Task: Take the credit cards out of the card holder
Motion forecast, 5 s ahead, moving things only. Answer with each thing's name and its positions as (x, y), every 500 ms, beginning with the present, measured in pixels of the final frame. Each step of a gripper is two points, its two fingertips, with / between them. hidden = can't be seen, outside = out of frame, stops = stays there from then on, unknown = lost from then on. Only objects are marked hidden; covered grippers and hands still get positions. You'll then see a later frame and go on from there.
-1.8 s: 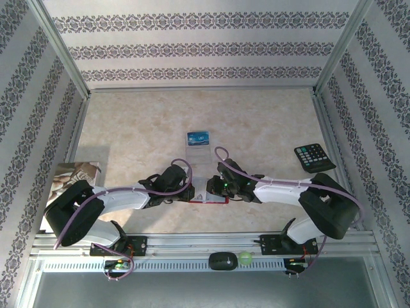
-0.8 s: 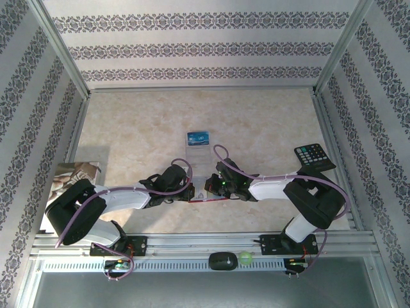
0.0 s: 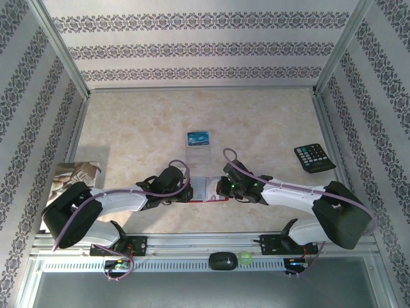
white patterned card: (217, 188) (218, 182) (213, 157) (205, 143) (203, 137) (202, 140) (201, 145) (200, 150) stops
robot's left gripper: (192, 193)/(192, 193) (187, 191)/(195, 192) (170, 180)/(183, 180) (157, 181)/(176, 180) (149, 178)/(169, 175) (146, 179)/(167, 175) (146, 180)/(166, 175) (146, 181)/(167, 176) (148, 179)/(167, 174) (153, 182)/(170, 176) (155, 187)/(170, 180)
robot's right gripper: (219, 188)/(219, 188) (218, 181)/(218, 181) (212, 157)/(212, 157) (200, 135)/(200, 135) (198, 135)/(198, 135) (200, 139)/(200, 139) (199, 145)/(199, 145) (199, 151)/(199, 151) (190, 138)/(193, 130) (195, 153)/(205, 148) (196, 194)/(204, 188)

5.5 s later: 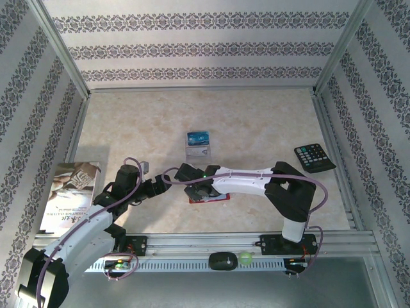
red card holder: (209, 189) (208, 189) (200, 187) (199, 187) (199, 187) (199, 186) (199, 186) (200, 186) (202, 187) stops
robot's left gripper: (155, 187)/(170, 181) (161, 188)/(173, 184) (178, 189)/(181, 188) (188, 189)/(188, 189) (187, 189)/(188, 189) (192, 184)/(195, 183) (210, 190)/(213, 190) (187, 183)/(193, 183) (181, 189)/(187, 189) (183, 181)/(191, 182) (184, 182)/(193, 183)
robot's right gripper: (193, 193)/(201, 187) (194, 191)/(194, 191) (190, 187)/(190, 187) (190, 187)/(190, 187) (204, 189)/(213, 188) (217, 176)/(226, 176) (220, 175)/(228, 175) (203, 178)/(205, 178) (209, 190)/(211, 190) (200, 182)/(204, 182) (200, 185)/(203, 185)

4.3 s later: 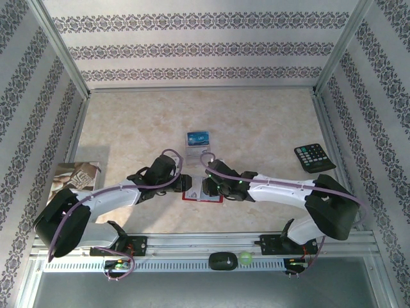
white patterned card: (193, 188) (193, 188) (193, 188) (193, 188) (194, 188) (195, 189) (195, 189) (196, 189) (200, 189) stops
robot's left gripper: (183, 181)/(191, 182) (182, 181)/(193, 183) (185, 183)/(193, 184) (185, 184)/(191, 185) (185, 184)/(191, 185) (185, 185)/(189, 185) (187, 187)/(188, 187) (188, 187)/(189, 187) (187, 188)/(188, 188) (187, 183)/(191, 183) (196, 185)/(197, 185)
robot's right gripper: (206, 186)/(212, 186) (200, 185)/(203, 185) (202, 187)/(205, 187) (201, 187)/(204, 188) (200, 187)/(203, 188) (201, 184)/(204, 185) (201, 187)/(203, 187) (201, 187)/(201, 187) (208, 189)/(209, 189) (208, 190)/(212, 191) (208, 187)/(214, 189)

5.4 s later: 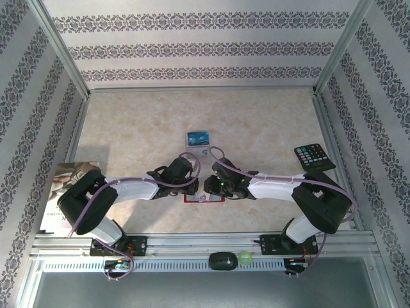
white patterned card: (203, 190) (209, 187) (210, 167) (206, 153) (200, 150) (199, 153) stops
robot's left gripper: (196, 186)/(197, 186) (198, 186)/(198, 186) (193, 175)/(204, 177) (167, 169)/(185, 169) (154, 172)/(173, 170) (151, 174)/(170, 171) (151, 176)/(170, 173) (151, 177)/(169, 173) (151, 182)/(169, 178) (151, 182)/(169, 177) (159, 181)/(169, 179)
robot's right gripper: (206, 188)/(211, 189) (210, 184)/(210, 184) (216, 171)/(216, 171) (204, 148)/(204, 147) (199, 144)/(199, 144) (198, 147)/(198, 147) (199, 152)/(200, 147) (190, 140)/(196, 132) (192, 188)/(200, 183) (188, 196)/(195, 191) (191, 193)/(191, 192)

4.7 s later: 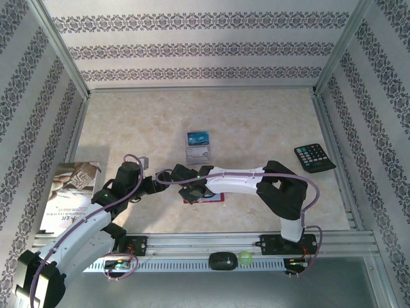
robot's left gripper: (151, 182)/(169, 178) (168, 185)/(175, 184) (182, 190)/(184, 190) (186, 189)/(186, 189) (188, 191)/(188, 191) (188, 191)/(188, 191) (185, 182)/(188, 182) (183, 184)/(185, 184) stops
robot's right gripper: (189, 195)/(193, 192) (191, 191)/(191, 191) (191, 187)/(191, 187) (197, 189)/(197, 189) (204, 183)/(210, 182) (202, 193)/(205, 193) (196, 188)/(200, 188) (194, 185)/(197, 185) (197, 187)/(199, 188) stops

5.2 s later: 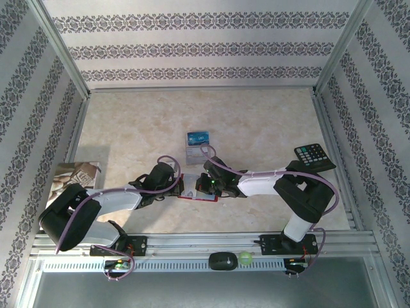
red card holder: (199, 187) (206, 189) stops
white patterned card: (191, 187) (197, 189) (197, 189) (197, 189) (197, 189) (198, 189) (199, 188) (202, 188) (206, 189) stops
robot's left gripper: (182, 185)/(183, 185) (180, 190)/(181, 190) (183, 186)/(186, 186) (187, 189)/(191, 189) (187, 191)/(189, 191) (187, 191)/(190, 191) (188, 190)/(190, 190) (188, 190)/(190, 190) (186, 188)/(189, 189) (198, 188)/(200, 188) (197, 188)/(198, 188)
robot's right gripper: (197, 187)/(197, 187) (207, 187)/(209, 188) (199, 185)/(203, 185) (202, 189)/(206, 190) (204, 190)/(206, 191) (202, 191)/(204, 191) (202, 191)/(203, 191) (209, 190)/(209, 190) (211, 186)/(216, 187) (209, 183)/(213, 184) (208, 187)/(212, 187)

